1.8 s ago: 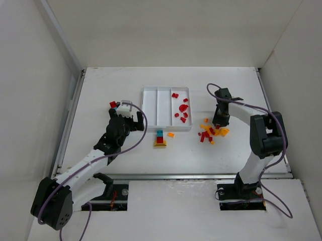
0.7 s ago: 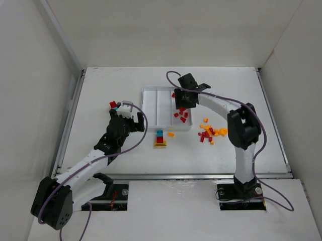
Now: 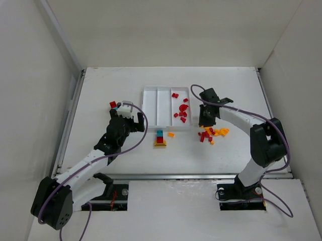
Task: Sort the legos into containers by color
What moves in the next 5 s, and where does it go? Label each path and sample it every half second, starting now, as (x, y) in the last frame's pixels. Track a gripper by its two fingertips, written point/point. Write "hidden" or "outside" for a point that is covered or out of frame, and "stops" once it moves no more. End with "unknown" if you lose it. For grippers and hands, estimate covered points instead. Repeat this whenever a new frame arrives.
long red brick: (202, 139) (202, 139) (204, 139) (204, 140) (201, 139) (191, 130) (180, 107) (178, 100) stops
robot's left gripper: (125, 115)/(143, 117) (125, 115)/(143, 117) (126, 115)/(144, 118) (133, 115)/(149, 123) (142, 117)/(153, 132) (142, 118)/(154, 133) (139, 117)/(152, 131) stops
robot's right gripper: (200, 125)/(203, 126) (198, 135)/(204, 136) (199, 138)/(204, 139) (200, 137)/(208, 138) (203, 140)/(204, 141) (187, 126)/(188, 126) (174, 106)/(185, 105) (189, 107)/(196, 107) (196, 131)/(200, 131) (197, 132)/(200, 132) (199, 133)/(202, 132)

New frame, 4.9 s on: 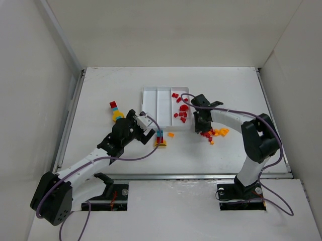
tiny red piece: (202, 134) (203, 134) (203, 134) (203, 134) (203, 135) (192, 110) hidden hidden (188, 118) stops
robot's right gripper: (198, 132)/(202, 132) (201, 133)/(205, 133) (202, 132)/(206, 132) (201, 133)/(205, 133) (203, 133)/(203, 133) (193, 109)/(193, 109) (181, 107)/(181, 107) (174, 105)/(183, 105) (202, 120)/(213, 123) (208, 136)/(216, 138) (208, 139)/(210, 140)

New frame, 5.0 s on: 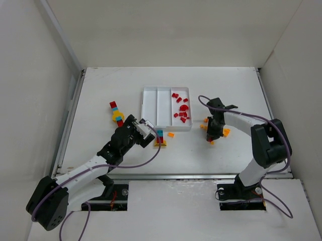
small red brick: (210, 140) (190, 123) (184, 107) (182, 101) (182, 101) (182, 101) (182, 101) (182, 101) hidden (182, 101) (182, 101)
small red brick: hidden (209, 135) (209, 135) (209, 135) (209, 135) (209, 135) (204, 131) (188, 115) (181, 111) stops
robot's left gripper: (137, 119)/(150, 132) (136, 119)/(150, 132) (135, 118)/(149, 132) (136, 119)/(149, 132) (136, 119)/(149, 132) (136, 119)/(149, 133) (136, 119)/(149, 133) (136, 119)/(149, 133) (136, 119)/(149, 132) (138, 119)/(150, 133) (149, 123)/(153, 141)
robot's right gripper: (208, 139)/(210, 140) (188, 120)/(190, 120) (174, 109)/(185, 108) (205, 122)/(212, 123) (207, 135)/(212, 136) (205, 136)/(212, 138) (205, 134)/(208, 135) (184, 106)/(187, 106) (176, 108)/(187, 107) (204, 123)/(212, 124) (198, 124)/(211, 125)

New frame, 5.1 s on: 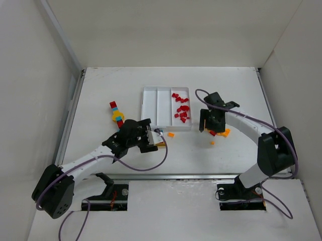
small orange brick: (212, 143) (213, 143) (213, 143) hidden hidden (169, 110) stops
yellow rounded block: (118, 115) (118, 115) (118, 115) (118, 115) (118, 115) (118, 115) (118, 115) (118, 115) (118, 115) (119, 115) (121, 107)
teal-red-teal block stack: (122, 127) (122, 127) (122, 127) (122, 127) (122, 127) (122, 127) (122, 127) (122, 127) (122, 127) (123, 127) (122, 120)
robot's left gripper: (149, 124)/(153, 142) (150, 122)/(155, 140) (149, 122)/(155, 140) (130, 117)/(146, 127) (127, 117)/(144, 125) (126, 117)/(143, 125) (123, 101)/(142, 107) (110, 94)/(128, 92) (105, 106)/(120, 103) (114, 111)/(119, 110) (118, 104)/(124, 103)
robot's right gripper: (202, 131)/(215, 132) (210, 142)/(216, 144) (209, 140)/(211, 141) (168, 103)/(170, 102) (160, 110)/(168, 108) (161, 106)/(171, 103) (174, 92)/(186, 90) (173, 98)/(184, 96) (171, 102)/(182, 99) (171, 101)/(182, 99) (172, 98)/(183, 96)

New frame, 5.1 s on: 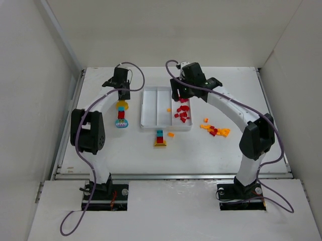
large red rounded block: hidden (153, 102) (158, 109) (162, 109) (170, 106) (175, 107) (179, 109) (181, 107) stops
teal square block: hidden hidden hidden hidden (158, 113) hidden hidden (156, 100) (161, 94) (163, 84) hidden
yellow rounded block: (122, 105) (136, 110) (145, 117) (147, 119) (150, 119) (149, 118) (146, 116) (149, 109) (156, 103) (158, 94) (157, 90)
teal-red-teal block stack: (121, 118) (123, 115) (129, 119) (132, 120) (136, 123) (135, 124) (133, 124) (137, 118) (145, 113) (149, 109) (148, 106)
robot's left gripper: (121, 98)/(126, 98) (145, 96)/(147, 100) (158, 112)/(158, 117) (158, 113)/(158, 118) (164, 113)/(164, 118) (155, 113)/(156, 118) (153, 105)/(156, 109) (159, 100)/(161, 105) (166, 93)/(167, 98) (164, 82)/(168, 86) (160, 78)/(164, 81)
robot's right gripper: (172, 97)/(183, 94) (173, 87)/(181, 79) (159, 112)/(161, 102) (157, 113)/(158, 108) (167, 112)/(169, 107) (184, 98)/(188, 96) (180, 103)/(188, 102) (175, 112)/(183, 104) (158, 112)/(160, 98) (152, 100)/(158, 91) (152, 95)/(156, 92)

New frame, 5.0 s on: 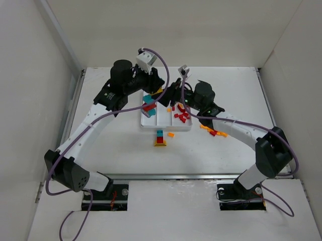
teal square block: hidden (155, 84) (170, 83) (171, 96) (166, 107) (164, 109) (163, 111) (162, 112) (161, 112) hidden (151, 95)
yellow rounded block: (156, 90) (151, 94) (168, 91) (171, 104) (167, 114) (166, 115) (166, 115) (165, 116) (164, 116) (162, 121) (154, 122)
teal-red-teal block stack: (148, 106) (144, 132) (138, 169) stops
robot's left gripper: (160, 78)/(164, 81) (154, 76)/(169, 89) (152, 83)/(165, 98) (154, 99)/(161, 116) (162, 106)/(164, 120) (163, 107)/(165, 119) (164, 112)/(164, 119) (161, 112)/(162, 119) (160, 112)/(162, 118) (159, 115)/(160, 121) (150, 121)/(152, 127)
robot's right gripper: (152, 95)/(156, 92) (153, 99)/(155, 96) (165, 97)/(167, 94) (172, 108)/(174, 102) (168, 119)/(168, 113) (166, 122)/(166, 115) (166, 124)/(167, 112) (164, 119)/(166, 105) (159, 116)/(160, 106) (158, 114)/(158, 108) (153, 102)/(156, 97)

